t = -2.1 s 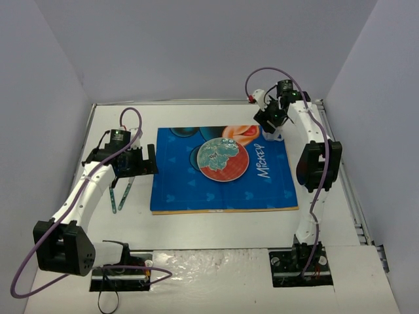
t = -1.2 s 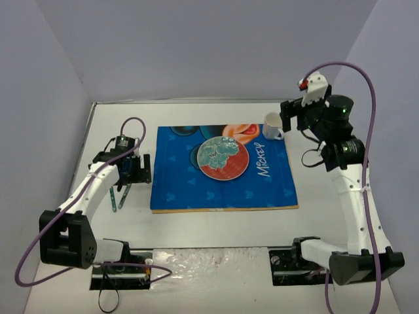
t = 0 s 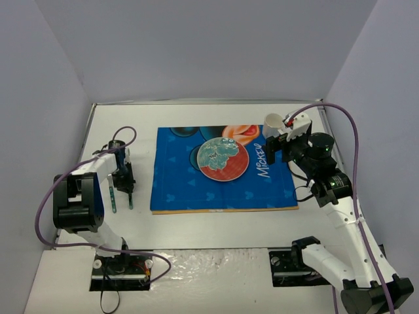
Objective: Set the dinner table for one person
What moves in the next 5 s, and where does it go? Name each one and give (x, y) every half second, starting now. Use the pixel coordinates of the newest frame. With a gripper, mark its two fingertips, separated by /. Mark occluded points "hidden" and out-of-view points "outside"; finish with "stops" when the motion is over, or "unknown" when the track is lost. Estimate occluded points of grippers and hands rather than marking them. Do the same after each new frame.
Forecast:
green-handled knife: (130, 183) (144, 174) (179, 151) (203, 143) (214, 140) (219, 141) (222, 145) (250, 157) (254, 161) (258, 164) (262, 169)
robot's left gripper: (129, 192)/(131, 191) (138, 187)/(141, 186) (178, 161)/(180, 159) (211, 152)/(213, 151) (219, 151)/(221, 150) (224, 153)/(226, 152) (224, 156)/(228, 153) (212, 162)/(228, 154) (145, 172)/(168, 164) (136, 174)/(159, 167) (136, 174)/(159, 167)
robot's right gripper: (263, 145)/(287, 134) (257, 147)/(280, 136) (231, 160)/(247, 151) (210, 169)/(222, 162) (219, 161)/(227, 157) (224, 159)/(227, 158) (231, 162)/(233, 162) (256, 170)/(258, 170) (260, 175)/(262, 176) (260, 175)/(261, 176) (261, 180)/(265, 180)

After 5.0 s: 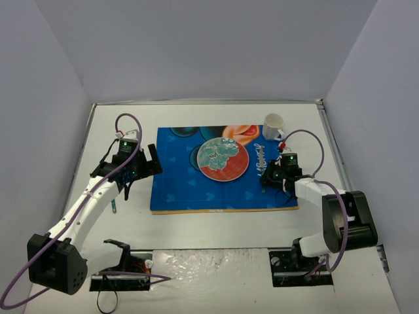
green-handled fork: (111, 189) (111, 189) (111, 189) (111, 189) (111, 189) (111, 189) (111, 189) (111, 189) (109, 189) (112, 186) (151, 168)
robot's left gripper: (136, 174)/(159, 168) (135, 176)/(158, 169) (133, 177)/(156, 170) (132, 177)/(155, 170) (130, 177)/(154, 170) (130, 177)/(154, 170) (129, 178)/(152, 171) (113, 186)/(133, 177) (105, 200)/(117, 192) (111, 195)/(114, 194) (152, 172)/(155, 171)
robot's right gripper: (261, 180)/(265, 181) (263, 177)/(271, 179) (258, 174)/(268, 175) (259, 179)/(269, 179) (260, 179)/(270, 179) (263, 178)/(273, 179) (263, 177)/(274, 178) (258, 145)/(276, 146) (257, 148)/(276, 148) (259, 150)/(278, 149) (259, 150)/(280, 149)

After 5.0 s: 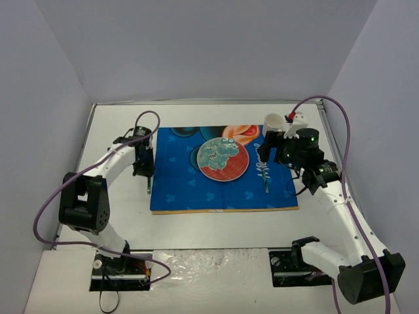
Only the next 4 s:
green-handled fork: (149, 169) (178, 163) (180, 169) stops
robot's left gripper: (147, 176)/(150, 175) (177, 172)/(180, 172) (178, 176)/(180, 176) (177, 177)/(180, 177) (171, 176)/(186, 174) (153, 151)/(178, 149) (101, 156)/(130, 150) (99, 177)/(127, 171) (101, 180)/(130, 174)
robot's right gripper: (259, 150)/(280, 149) (259, 149)/(281, 149) (259, 149)/(281, 149) (260, 149)/(282, 149) (260, 149)/(282, 149) (278, 137)/(306, 137) (311, 138)/(344, 146) (322, 156)/(354, 168) (319, 157)/(351, 168)

